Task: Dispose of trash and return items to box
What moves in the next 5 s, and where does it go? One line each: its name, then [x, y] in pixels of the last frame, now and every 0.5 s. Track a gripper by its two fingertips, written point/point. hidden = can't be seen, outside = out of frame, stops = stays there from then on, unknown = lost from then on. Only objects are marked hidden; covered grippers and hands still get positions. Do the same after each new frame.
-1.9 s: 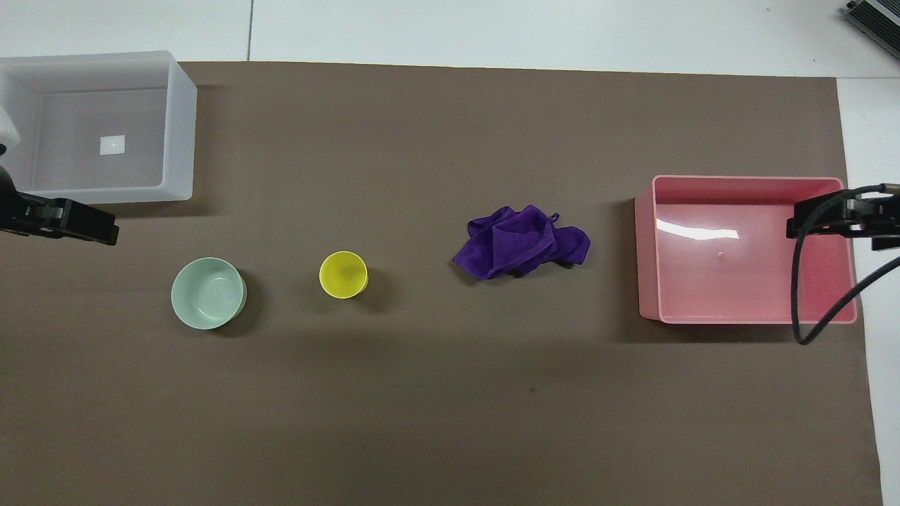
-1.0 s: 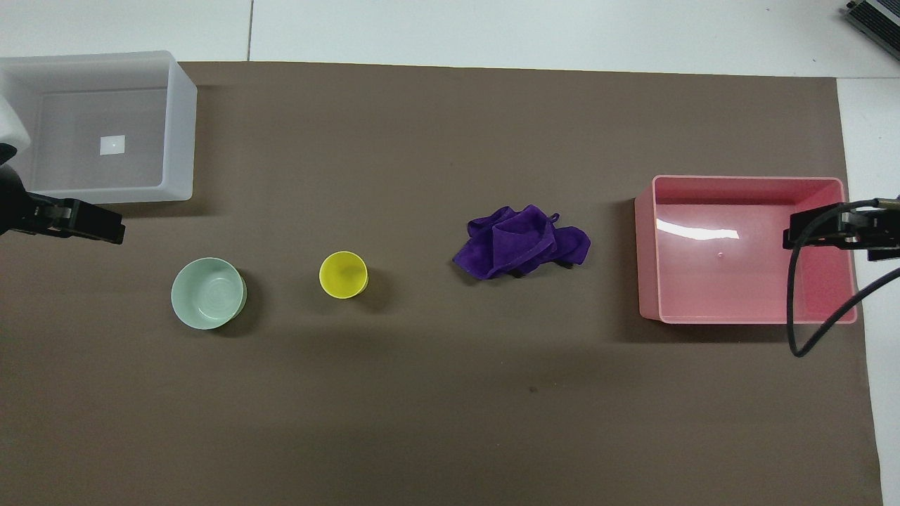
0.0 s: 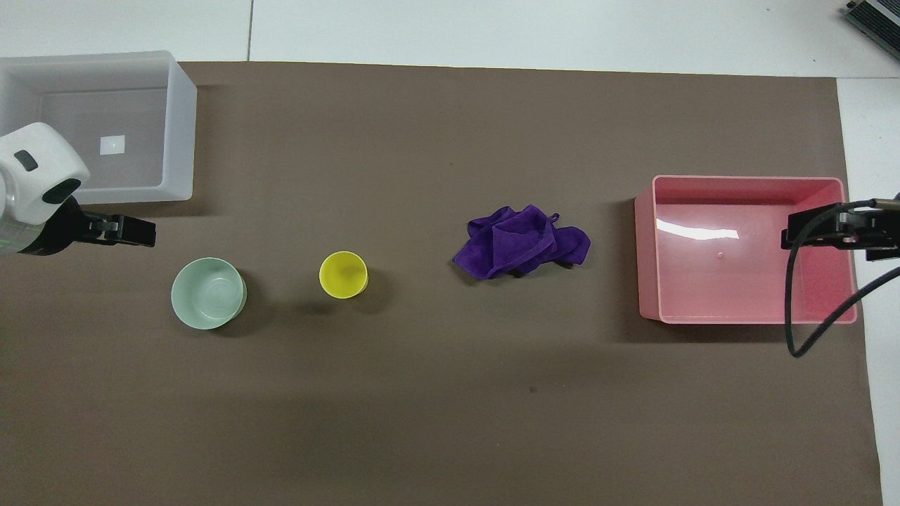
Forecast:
pale green bowl: [208, 292] [208, 292] [208, 292] [208, 292] [212, 289] [211, 274] [183, 247] [123, 183] [96, 134] [105, 122] [109, 125]
robot's left gripper: [147, 235]/[79, 231] [185, 249]/[126, 246] [206, 263]/[152, 260] [214, 279]/[164, 276] [199, 281]/[185, 280] [175, 265]/[173, 265] [108, 213]/[105, 213] [55, 148]/[53, 148] [57, 120]/[55, 120] [75, 126]/[73, 126] [81, 130]/[76, 131]
robot's right gripper: [868, 251]/[788, 241] [865, 253]/[785, 242] [859, 242]/[780, 231] [841, 238]/[763, 228] [741, 211]/[671, 201] [641, 204]/[582, 197] [552, 222]/[499, 217] [542, 223]/[492, 225] [535, 237]/[492, 239] [522, 239]/[516, 239] [552, 213]/[548, 212]

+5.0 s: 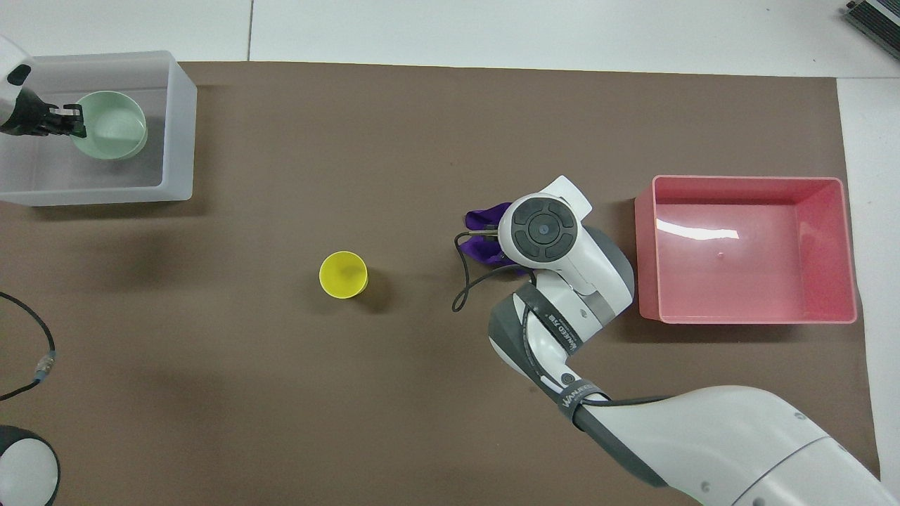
yellow cup: [343, 274] [343, 274] [343, 274] [343, 274] [343, 274] [343, 274] [343, 274] [343, 275] [299, 227] [216, 178] [131, 138]
purple cloth: [522, 236] [582, 194] [636, 195] [664, 198] [798, 227] [813, 236] [795, 235] [767, 241] [738, 246] [726, 244] [719, 248]
robot's left gripper: [81, 131]/[76, 131] [83, 112]/[34, 117] [100, 130]/[40, 131] [184, 191]/[122, 188] [290, 238]/[233, 236] [333, 263]/[283, 260] [337, 271]/[298, 268] [330, 271]/[328, 271] [291, 232]/[289, 232] [153, 159]/[151, 160] [71, 122]/[68, 123]
robot's right gripper: [557, 210]/[553, 209] [586, 202]/[582, 201] [643, 201]/[638, 200] [718, 205]/[713, 204] [807, 230]/[801, 229] [818, 245]/[812, 245] [807, 239]/[802, 239] [763, 245]/[759, 245] [746, 250]/[742, 250] [737, 250]/[728, 249] [760, 249]/[710, 244]

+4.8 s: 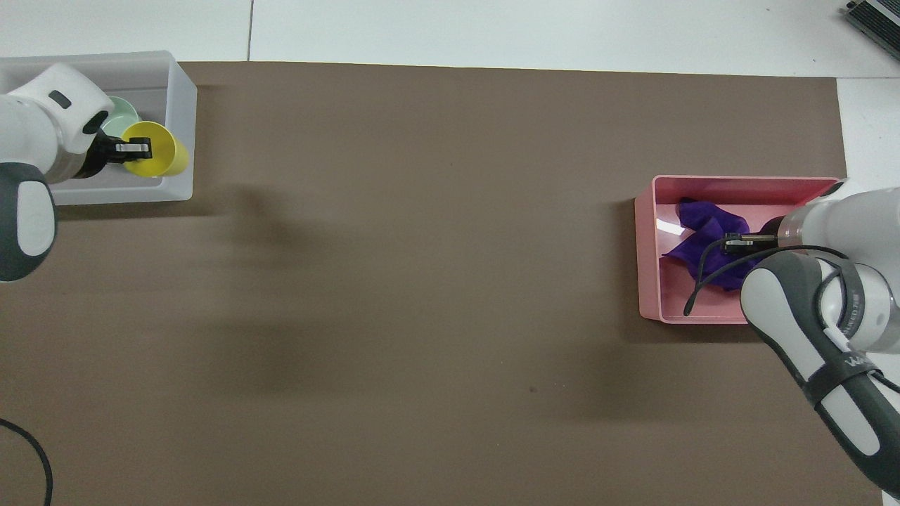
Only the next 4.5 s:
yellow cup: [153, 149] [89, 118] [94, 120] [98, 122] [98, 127] stops
robot's left gripper: [89, 131]/[87, 131] [61, 111]/[58, 111] [78, 124]/[76, 124] [79, 132]/[77, 132] [88, 133]/[76, 136] [80, 108]/[25, 117] [120, 131]/[55, 132] [151, 208]/[80, 201] [111, 217]/[33, 210] [117, 221]/[40, 214]
robot's right gripper: [752, 249]/[715, 247] [747, 252]/[693, 245] [798, 249]/[734, 240] [855, 255]/[781, 243] outside/[820, 253] [895, 268]/[813, 256] stops

